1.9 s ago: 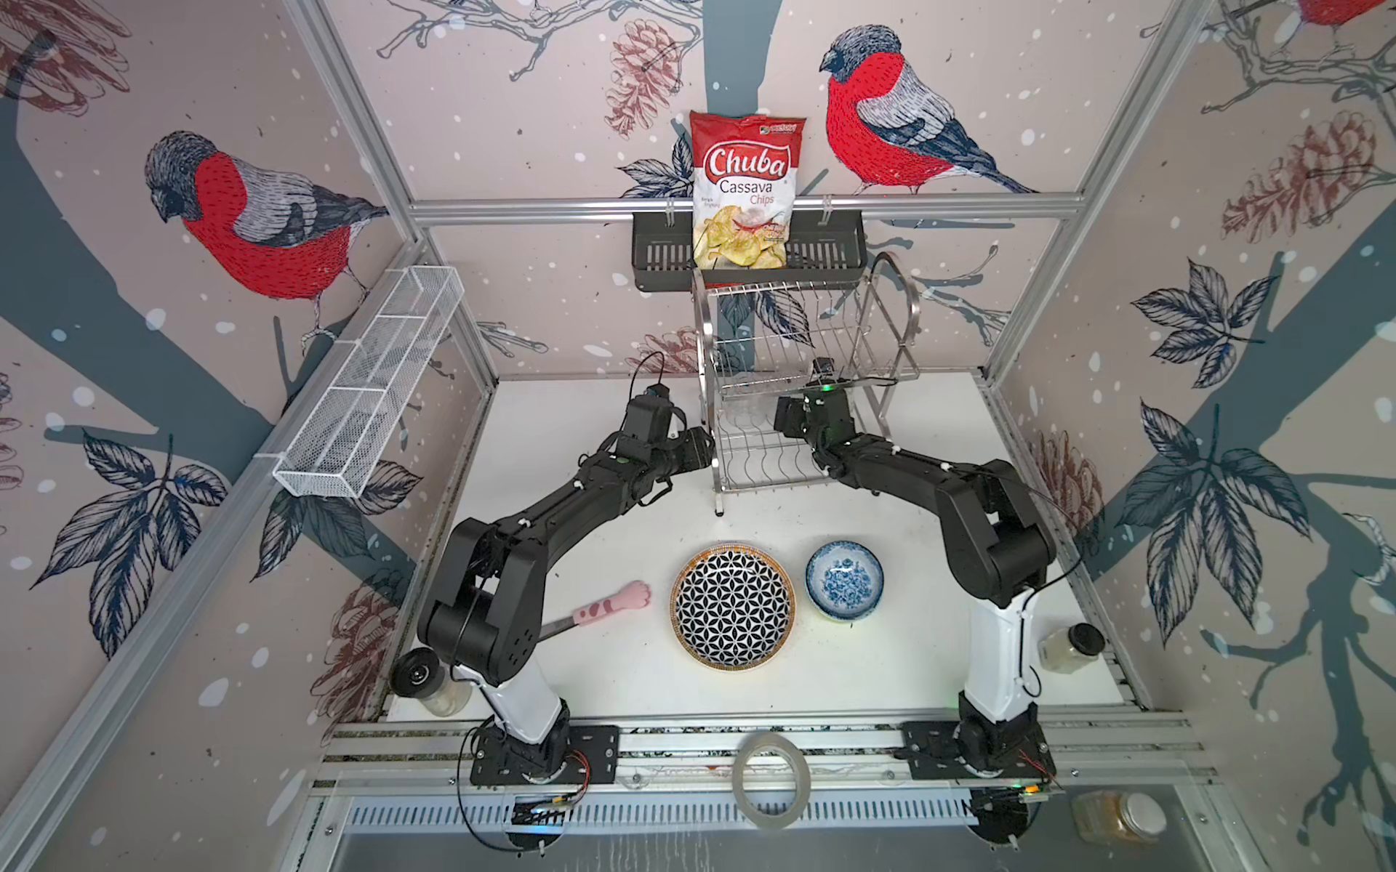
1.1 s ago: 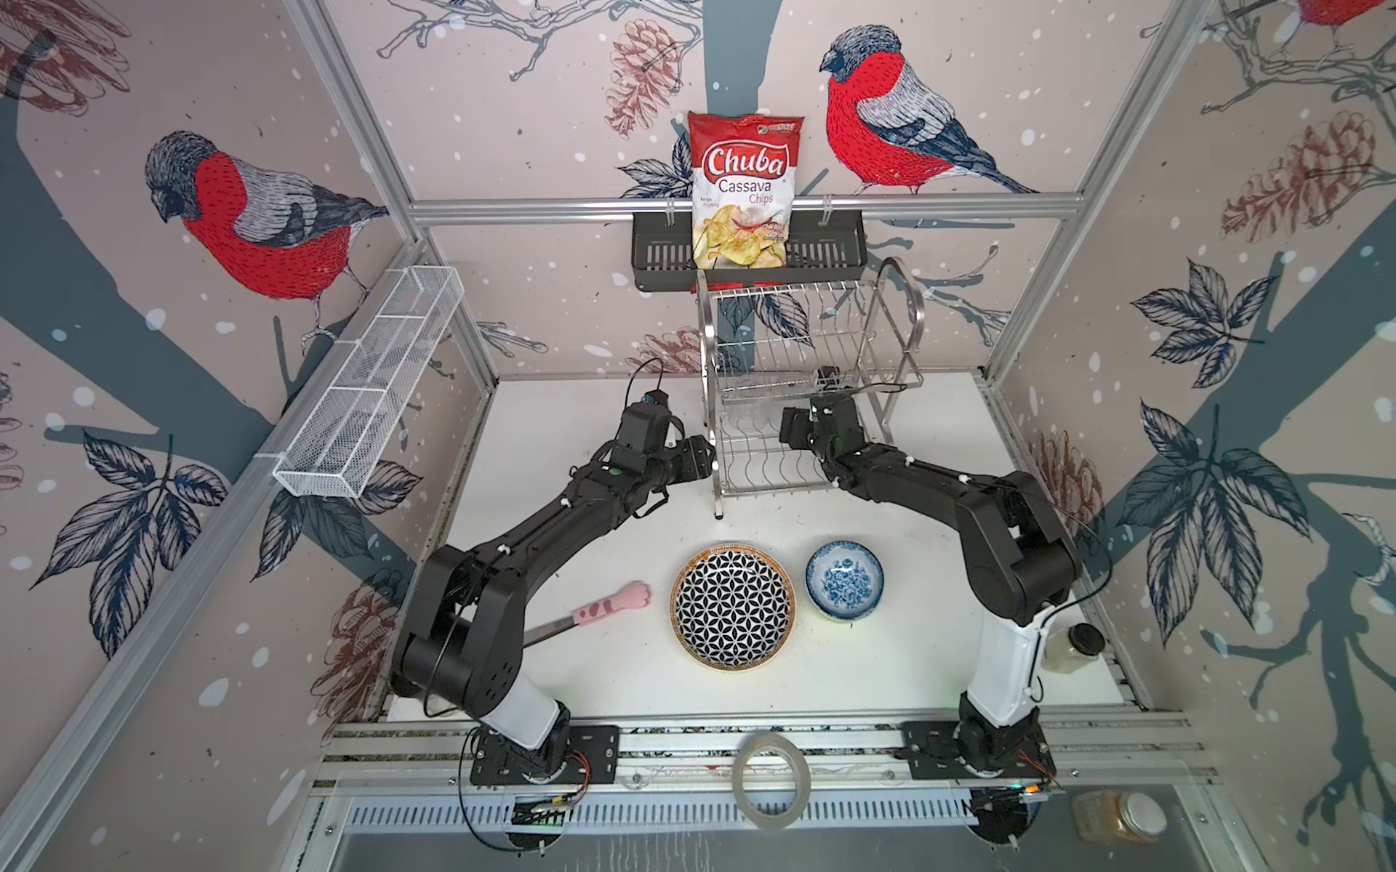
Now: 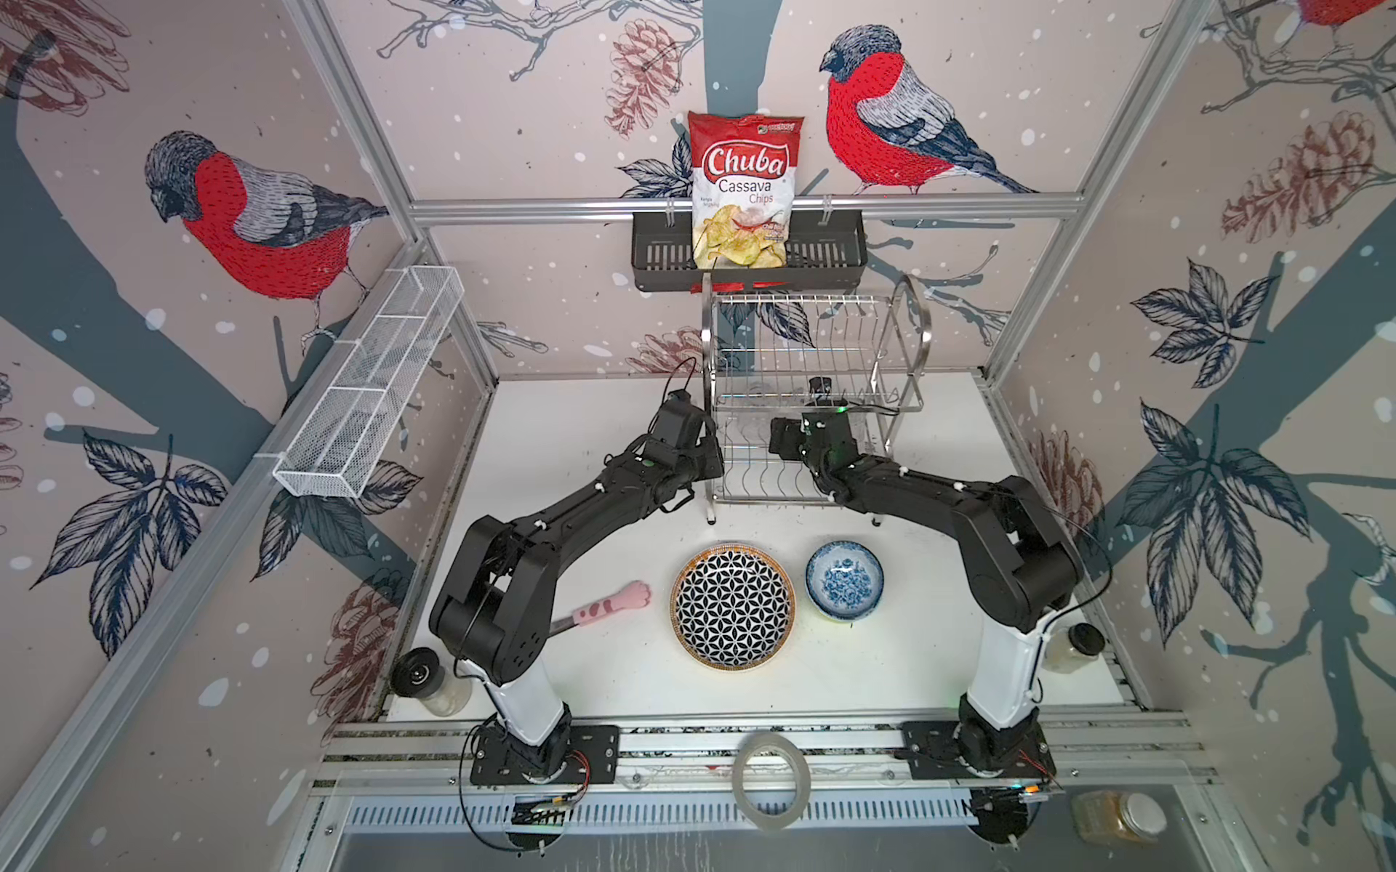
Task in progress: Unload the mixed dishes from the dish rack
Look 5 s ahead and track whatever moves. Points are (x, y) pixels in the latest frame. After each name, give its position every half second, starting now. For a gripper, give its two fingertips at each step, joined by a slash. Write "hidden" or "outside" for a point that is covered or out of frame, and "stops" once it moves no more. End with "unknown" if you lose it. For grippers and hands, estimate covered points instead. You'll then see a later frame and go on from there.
clear drinking glass: (753, 429) (746, 429) (749, 425) (750, 425) (748, 429) (750, 436) (750, 449) (754, 457) (762, 470) (766, 477) (774, 477)
robot's left gripper: (710, 454)/(717, 453) (707, 461)/(714, 459) (712, 462)/(719, 460) (713, 459)/(721, 457) (712, 461)/(719, 459) (713, 462)/(720, 461) (712, 461)/(720, 459) (697, 467)/(719, 462) (704, 491)/(747, 489) (756, 503)/(785, 504) (791, 496)/(795, 496)
robot's right gripper: (773, 422)/(814, 425) (775, 415)/(818, 419) (772, 407)/(809, 410) (771, 406)/(804, 409) (768, 419)/(801, 421) (772, 437)/(805, 438) (765, 450)/(795, 457) (767, 447)/(791, 459) (774, 460)/(794, 474) (776, 458)/(788, 477) (785, 456)/(790, 478)

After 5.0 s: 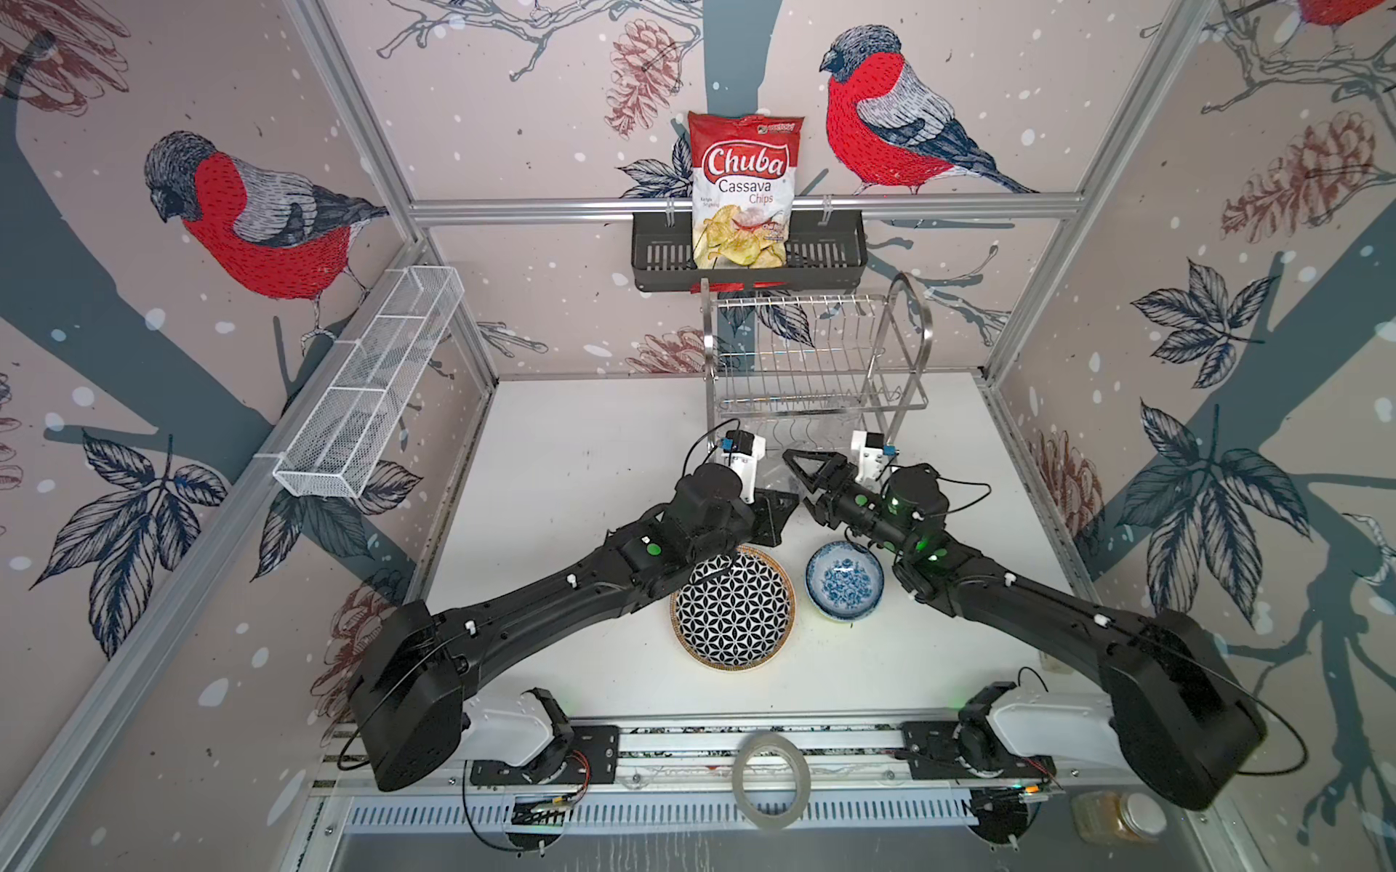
clear drinking glass: (774, 477) (770, 477) (705, 496) (653, 517) (635, 534) (639, 543) stops
robot's left gripper: (791, 496)/(795, 496) (790, 481)/(793, 481) (721, 481)/(724, 481) (661, 512)/(664, 512) (661, 533)/(664, 533) (665, 543)/(668, 543) (668, 546)/(671, 546) (668, 548)/(673, 548) (661, 543)/(675, 544) (652, 515)/(680, 513) (683, 497)/(715, 492)
robot's right gripper: (785, 456)/(790, 478) (788, 450)/(792, 478) (782, 451)/(793, 478) (785, 463)/(800, 490) (793, 469)/(809, 496) (794, 473)/(811, 500) (793, 475)/(810, 503) (792, 477)/(810, 505) (790, 478)/(808, 506) (768, 470)/(804, 483) (754, 484)/(806, 466)

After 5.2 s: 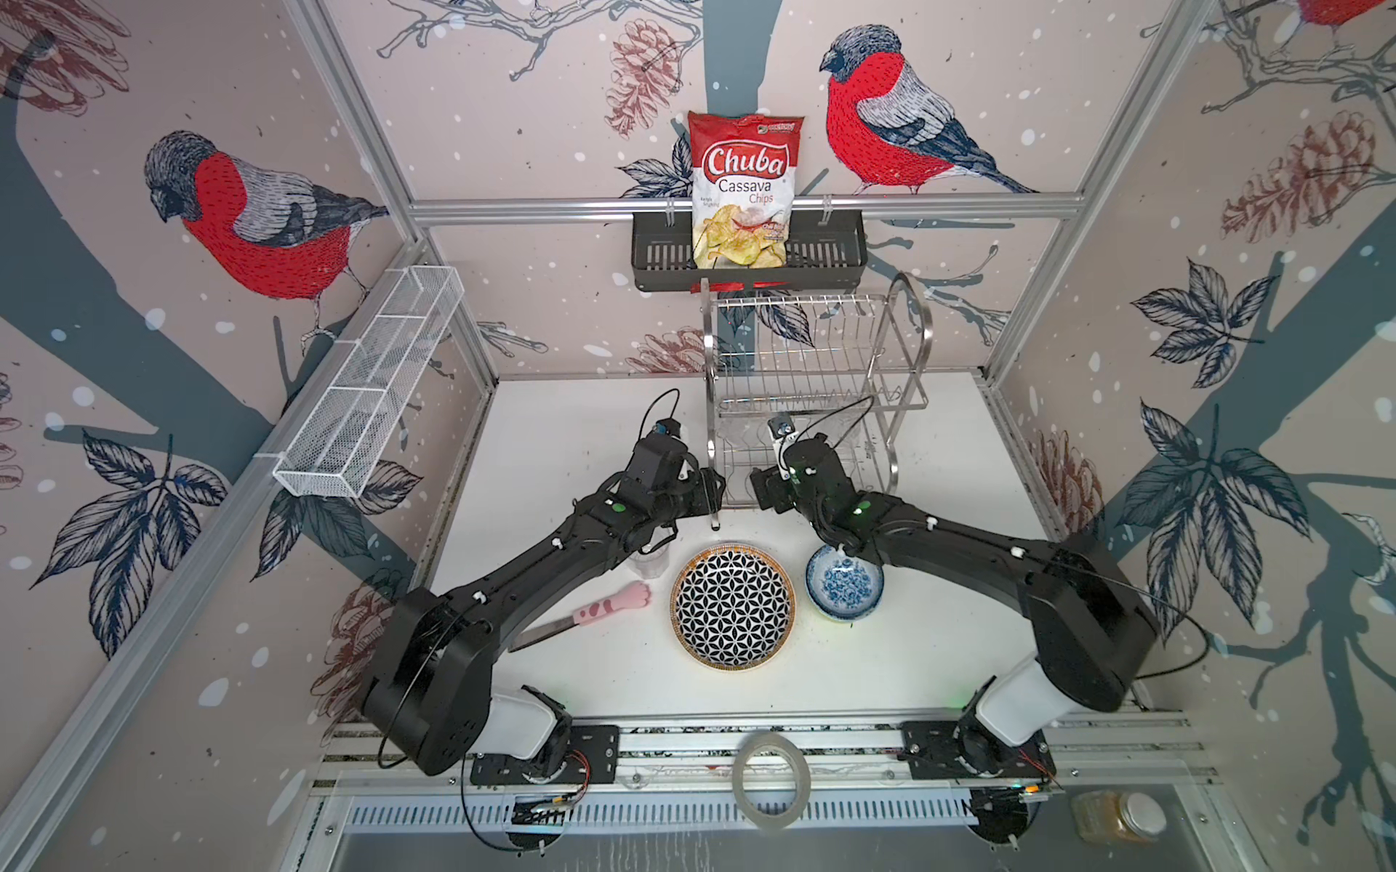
metal wire dish rack: (809, 397) (810, 397) (811, 397) (811, 397) (812, 397) (815, 397) (817, 397) (827, 395) (838, 396) (832, 398) (824, 399)
robot's left gripper: (694, 487)/(724, 483) (703, 479)/(726, 475) (710, 471)/(728, 469) (715, 473)/(722, 472) (715, 472)/(722, 471) (717, 473)/(724, 472) (720, 470)/(727, 469) (723, 469)/(730, 468) (732, 462)/(739, 462) (723, 471)/(730, 471) (722, 471)/(729, 471)
robot's right gripper: (755, 471)/(801, 451) (736, 469)/(777, 437) (736, 459)/(773, 425) (727, 448)/(762, 412) (720, 439)/(753, 404) (728, 423)/(754, 398) (733, 426)/(758, 403) (747, 432)/(778, 415) (752, 430)/(784, 422) (737, 442)/(770, 431) (745, 453)/(779, 442)

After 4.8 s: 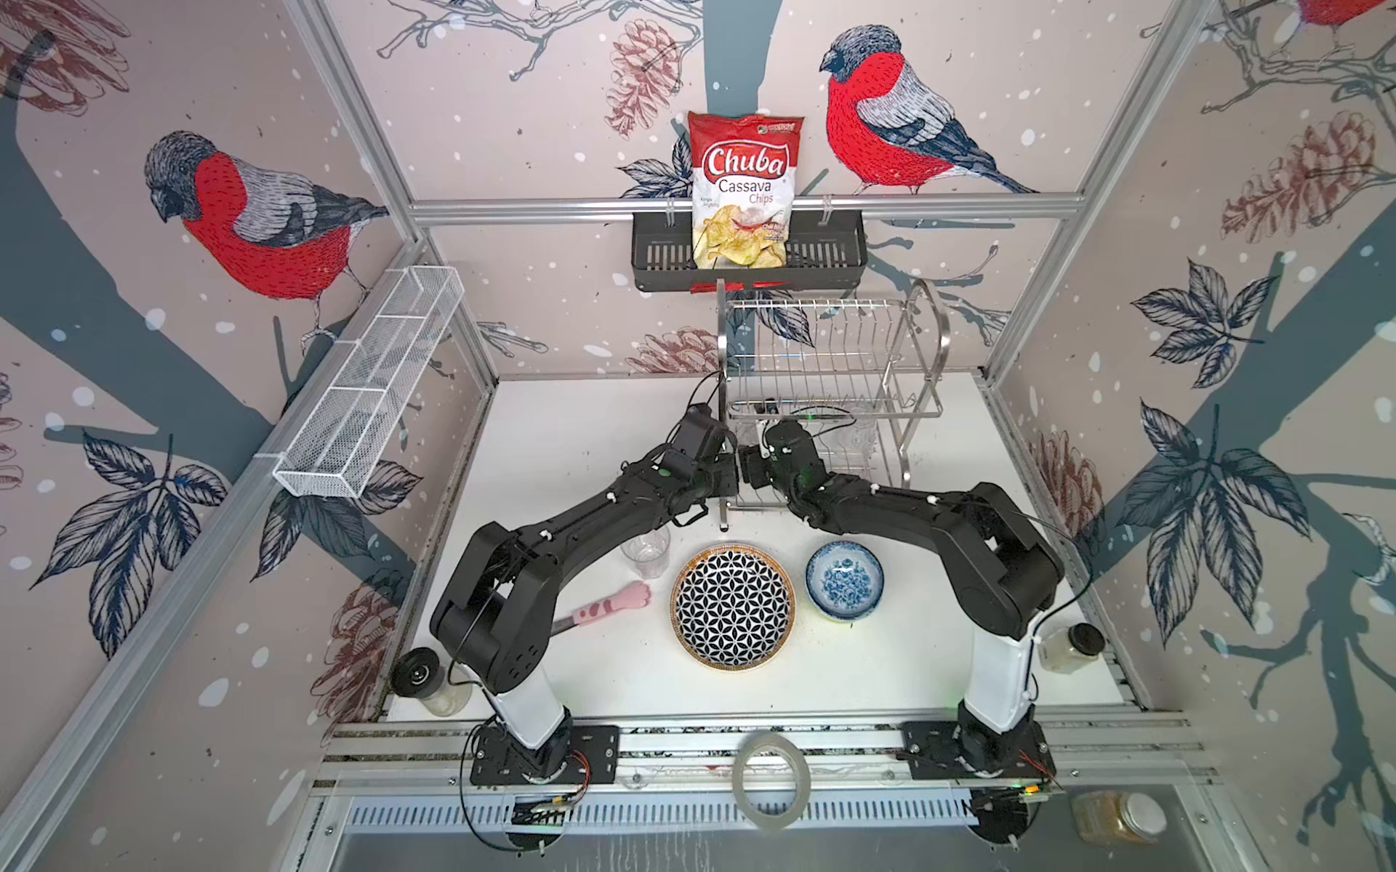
clear drinking glass: hidden (757, 467) (759, 470) (762, 473) (765, 477) (770, 480) stops
robot's left gripper: (722, 471)/(729, 471) (721, 471)/(728, 470) (721, 471)/(728, 470) (709, 473)/(724, 471) (699, 489)/(732, 485) (738, 511)/(775, 512) (777, 498)/(798, 500) (787, 492)/(801, 493) (801, 491)/(804, 492) (794, 483)/(796, 484) (771, 502)/(774, 503)
robot's right gripper: (740, 449)/(773, 438) (765, 452)/(800, 446) (770, 450)/(799, 455) (770, 447)/(792, 458) (775, 457)/(793, 471) (785, 460)/(794, 479) (787, 464)/(791, 486) (791, 458)/(791, 481) stops

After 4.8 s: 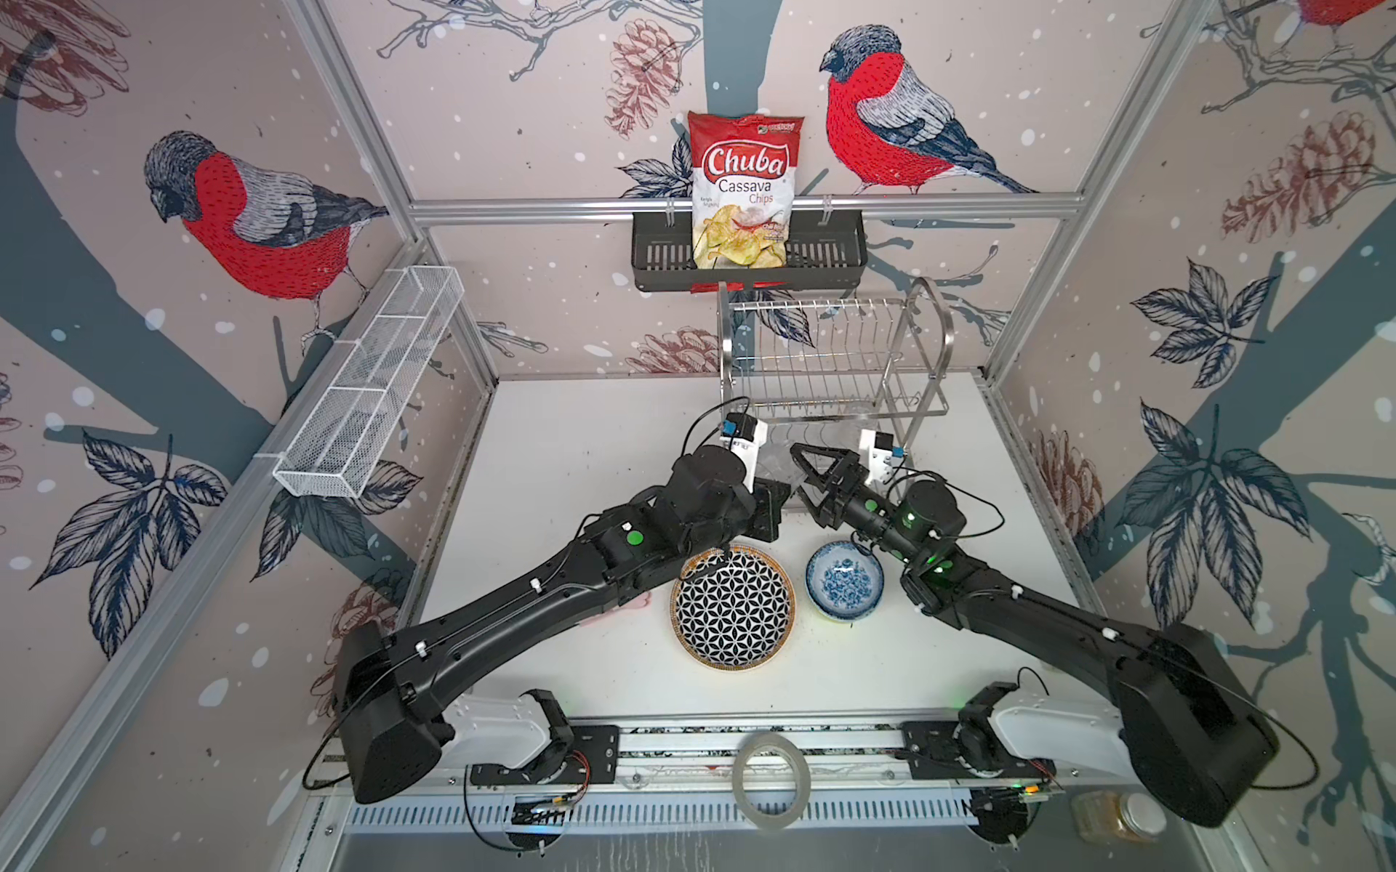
clear drinking glass: (777, 477) hidden hidden (617, 630) (631, 637) (641, 637) stops
robot's left gripper: (786, 488)/(789, 488) (739, 534)/(742, 534) (679, 571)/(682, 571) (647, 624)/(650, 625) (658, 645)/(661, 646) (664, 653)/(666, 655) (664, 644)/(679, 652) (674, 578)/(702, 586) (678, 511)/(712, 511) (718, 481)/(747, 481) (724, 478)/(741, 478)
robot's right gripper: (794, 447)/(793, 475) (783, 458)/(787, 488) (772, 463)/(778, 493) (777, 464)/(782, 494) (775, 468)/(783, 497) (778, 470)/(787, 499) (779, 470)/(787, 499) (791, 465)/(803, 493) (830, 453)/(866, 473) (833, 447)/(882, 461) (828, 447)/(878, 459)

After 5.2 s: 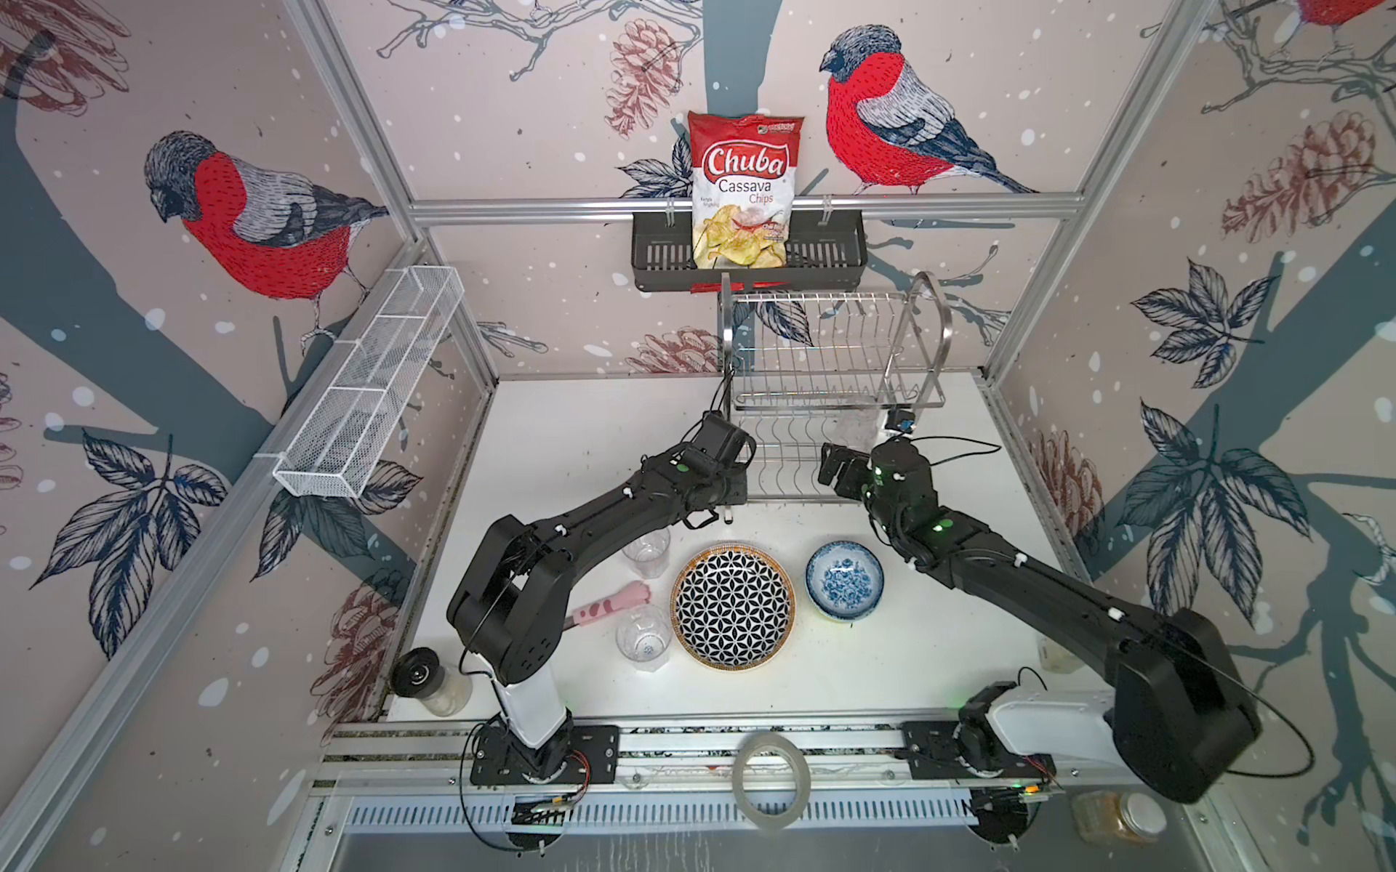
clear drinking glass: (853, 427) (844, 416) hidden hidden hidden hidden (753, 385) (609, 368) (499, 386) (484, 397) (484, 399)
robot's right gripper: (826, 446)/(876, 459) (828, 433)/(879, 443) (819, 434)/(870, 436) (819, 421)/(869, 425) (820, 405)/(869, 411) (821, 403)/(865, 409) (831, 404)/(854, 407) (824, 414)/(845, 416) (799, 431)/(820, 432) (806, 444)/(827, 446) (808, 449)/(830, 452)

